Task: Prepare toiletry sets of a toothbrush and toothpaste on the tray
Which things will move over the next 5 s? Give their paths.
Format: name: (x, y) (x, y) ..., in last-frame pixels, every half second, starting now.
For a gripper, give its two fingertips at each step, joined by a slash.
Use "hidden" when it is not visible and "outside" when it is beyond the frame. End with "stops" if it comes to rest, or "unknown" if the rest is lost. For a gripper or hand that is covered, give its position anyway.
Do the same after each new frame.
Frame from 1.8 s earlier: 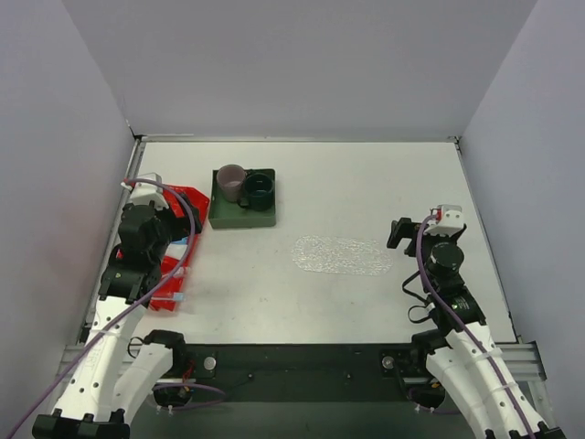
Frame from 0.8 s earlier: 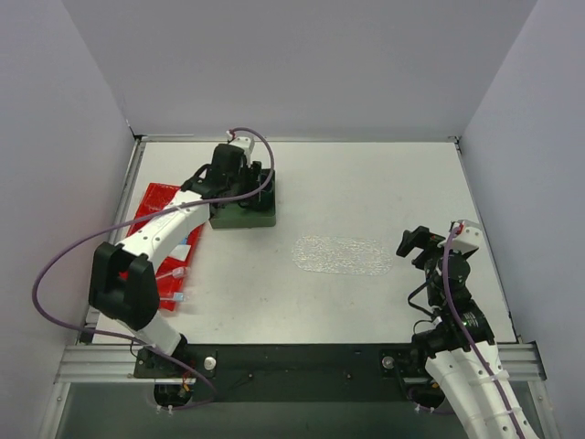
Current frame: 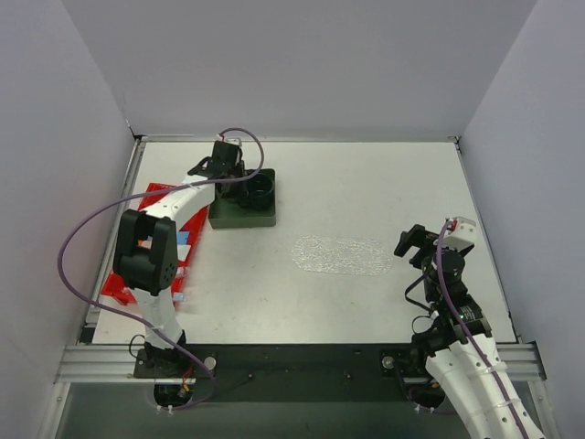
dark green mug: (258, 191) (260, 190) (260, 190) (260, 190) (260, 189) (260, 190) (259, 191) (257, 189) (268, 188) (291, 225) (301, 241)
robot's left gripper: (236, 194)/(244, 193) (239, 190)/(246, 190) (239, 186)/(246, 185) (242, 187)/(250, 186) (244, 187)/(252, 186) (244, 188)/(252, 187) (245, 189)/(247, 189) (242, 186)/(244, 186) (247, 175)/(249, 176) (282, 220)/(284, 221) (291, 231)/(294, 232)
robot's right gripper: (403, 233)/(436, 243) (402, 233)/(434, 243) (402, 233)/(435, 243) (401, 234)/(434, 243) (400, 234)/(433, 244) (399, 235)/(432, 244) (399, 235)/(431, 244) (399, 235)/(431, 244) (398, 227)/(426, 233) (354, 228)/(381, 232) (319, 232)/(346, 235)

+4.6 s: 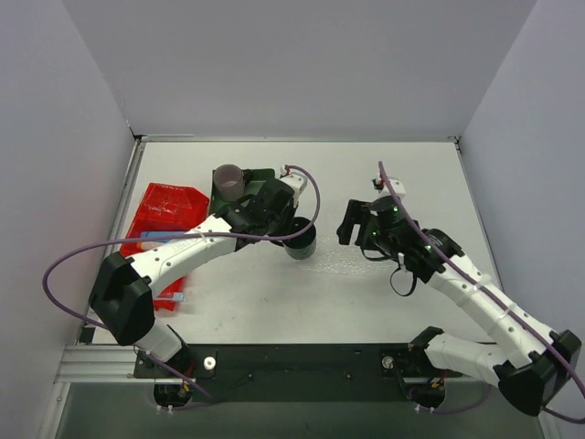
dark green mug: (298, 238) (301, 242) (305, 245) (307, 248) (306, 248) (306, 249) (308, 250) (317, 252) (331, 251) (325, 249) (305, 247)
robot's left gripper: (286, 227)/(288, 228) (294, 234)/(296, 235) (295, 236)/(298, 237) (294, 237)/(296, 238) (294, 238)/(296, 239) (292, 238)/(295, 239) (297, 237)/(301, 238) (302, 233)/(318, 241) (285, 214)/(309, 225) (221, 178)/(252, 183) (222, 181)/(253, 186)
robot's right gripper: (339, 231)/(367, 234) (317, 229)/(342, 232) (315, 237)/(337, 241) (316, 243)/(335, 246) (317, 244)/(335, 247) (314, 244)/(327, 247) (320, 249)/(324, 250) (335, 253)/(339, 254) (350, 253)/(354, 253) (338, 243)/(342, 243) (319, 244)/(323, 243)

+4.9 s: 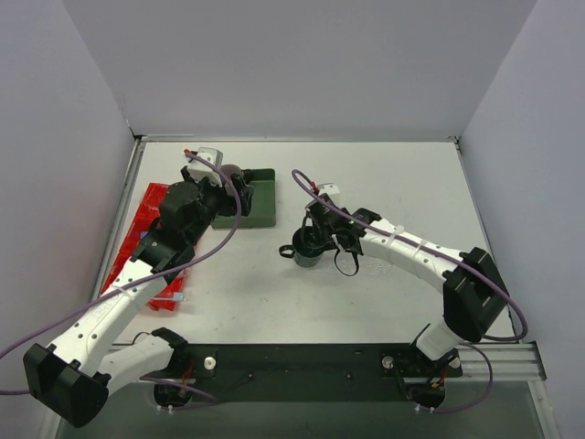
robot's right gripper: (320, 243)/(324, 242) (316, 246)/(320, 245) (317, 242)/(321, 241) (316, 241)/(320, 240) (317, 241)/(321, 240) (319, 241)/(323, 240) (318, 242)/(322, 242) (318, 242)/(323, 242) (315, 243)/(325, 242) (308, 235)/(328, 234) (317, 225)/(338, 224)

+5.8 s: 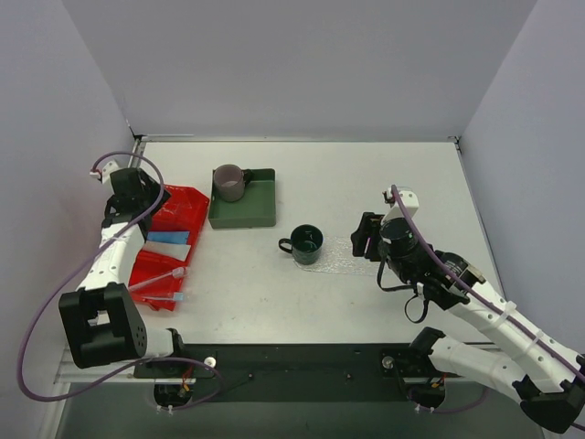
clear textured toothbrush holder: (170, 207) (170, 207) (170, 207) (170, 207) (170, 206) (171, 205) (173, 204) (171, 199) (172, 193) (193, 186) (224, 193)
red compartment bin: (158, 245) (158, 245) (158, 245) (158, 245) (158, 245) (156, 245) (150, 244) (148, 243) stops
white toothpaste tube with orange cap: (165, 249) (165, 249) (165, 249) (165, 249) (164, 249) (163, 249) (157, 250) (154, 249) (152, 249) (151, 248) hidden
pink toothbrush: (154, 281) (154, 281) (154, 281) (154, 281) (153, 281) (150, 280) (139, 278) (134, 277) (129, 276) stops
toothbrush with blue head: (153, 296) (153, 296) (153, 296) (153, 296) (152, 296) (148, 296) (130, 293) (123, 291) (116, 289) stops
robot's left gripper: (146, 208)/(163, 192) (151, 213)/(165, 200) (157, 212)/(168, 201) (155, 212)/(166, 202) (154, 211)/(162, 204) (154, 209)/(159, 205) (155, 207)/(158, 204) (153, 200)/(155, 198) (154, 191)/(156, 189) (175, 184)/(176, 183) (211, 187)/(212, 186)
robot's right gripper: (353, 236)/(374, 236) (353, 236)/(372, 237) (352, 237)/(371, 237) (351, 237)/(370, 237) (348, 238)/(367, 238) (346, 238)/(364, 238) (345, 239)/(363, 238) (345, 239)/(363, 238) (347, 240)/(364, 239) (345, 230)/(362, 230) (294, 211)/(316, 208)

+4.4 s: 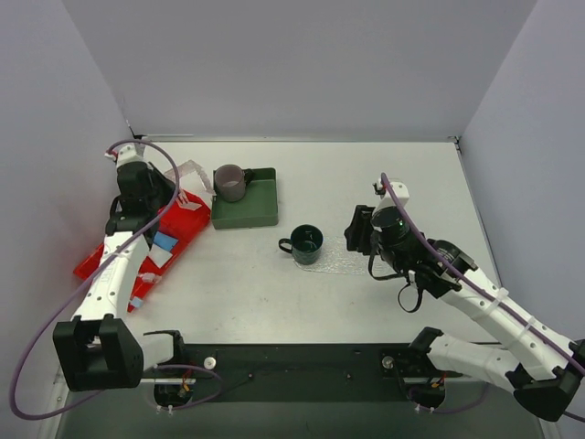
clear textured toothbrush holder: (189, 185) (220, 192) (240, 199) (242, 201) (245, 201) (250, 201) (271, 202) (294, 201) (309, 198) stops
robot's left gripper: (170, 184)/(172, 183) (206, 186)/(207, 186) (227, 191)/(229, 191) (231, 196)/(233, 196) (234, 196)/(235, 196) (241, 196)/(243, 196) (240, 192)/(262, 193) (245, 176)/(263, 181) (279, 191)/(288, 198) (289, 194)/(291, 199) (291, 196)/(292, 199)
robot's right gripper: (347, 232)/(364, 232) (302, 212)/(324, 210) (260, 208)/(282, 204) (254, 202)/(275, 199) (261, 203)/(272, 202) (272, 203)/(275, 203) (280, 203)/(284, 203) (311, 201)/(314, 201) (325, 198)/(328, 198) stops

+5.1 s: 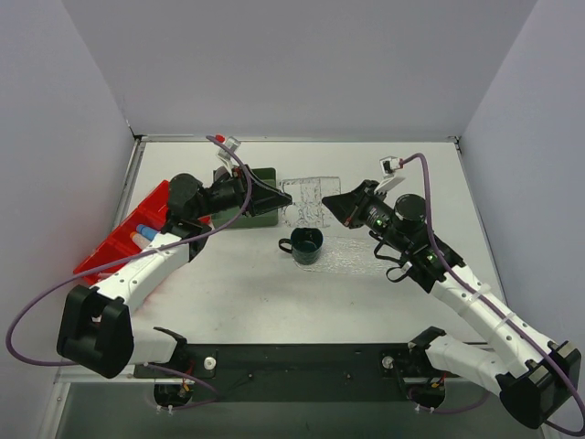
clear textured toothbrush holder: (310, 202) (309, 205) (305, 205) (299, 204) (296, 208) (296, 214) (296, 214) (295, 213) (296, 213) (297, 215) (301, 213)
robot's left gripper: (291, 197)/(291, 199) (292, 199)/(292, 200) (293, 205)/(293, 205) (283, 198)/(283, 198) (284, 208)/(284, 208) (285, 211)/(285, 211) stops
robot's right gripper: (323, 199)/(326, 199) (322, 198)/(325, 198) (317, 200)/(324, 200) (329, 204)/(344, 205) (313, 212)/(330, 209) (295, 227)/(311, 223) (295, 225)/(308, 222) (294, 217)/(304, 216) (293, 221)/(303, 220) stops

